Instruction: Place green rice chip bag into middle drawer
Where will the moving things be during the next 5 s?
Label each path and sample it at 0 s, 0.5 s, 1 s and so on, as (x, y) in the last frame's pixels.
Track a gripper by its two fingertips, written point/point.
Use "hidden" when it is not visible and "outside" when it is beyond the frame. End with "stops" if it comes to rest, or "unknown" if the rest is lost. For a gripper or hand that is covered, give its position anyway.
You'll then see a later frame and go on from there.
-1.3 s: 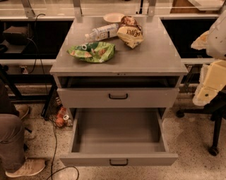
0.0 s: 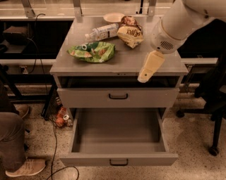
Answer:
green rice chip bag: (92, 52) (92, 52) (92, 52) (92, 52) (92, 52) (92, 52) (92, 52) (91, 52) (96, 49) (112, 44) (121, 44)
robot gripper: (142, 81)/(153, 46) (131, 68)/(136, 38) (117, 60)/(120, 34) (104, 58)/(107, 33) (97, 62)/(100, 37) (92, 63)/(94, 40) (90, 59)/(92, 46) (90, 56)/(91, 49) (94, 49)/(95, 44) (111, 44)/(111, 39) (119, 43)/(120, 38)

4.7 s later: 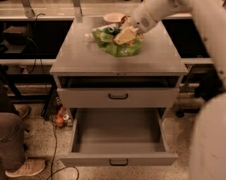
green rice chip bag: (118, 43) (122, 44) (127, 46) (133, 56) (143, 80) (139, 102) (138, 107) (134, 120) (126, 131) (119, 131) (115, 131)
robot gripper: (116, 42)/(117, 37) (121, 44)/(121, 38) (125, 46)/(126, 40) (131, 55)/(132, 49) (140, 79)/(141, 73) (137, 101)/(137, 95) (136, 105)/(137, 99) (132, 118)/(133, 113) (125, 130)/(125, 126) (118, 129)/(118, 125) (114, 129)/(115, 126)

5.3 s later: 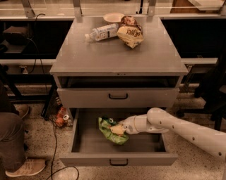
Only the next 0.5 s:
green rice chip bag: (113, 131) (111, 136)
robot gripper: (111, 130)/(112, 126) (106, 133)/(113, 125)

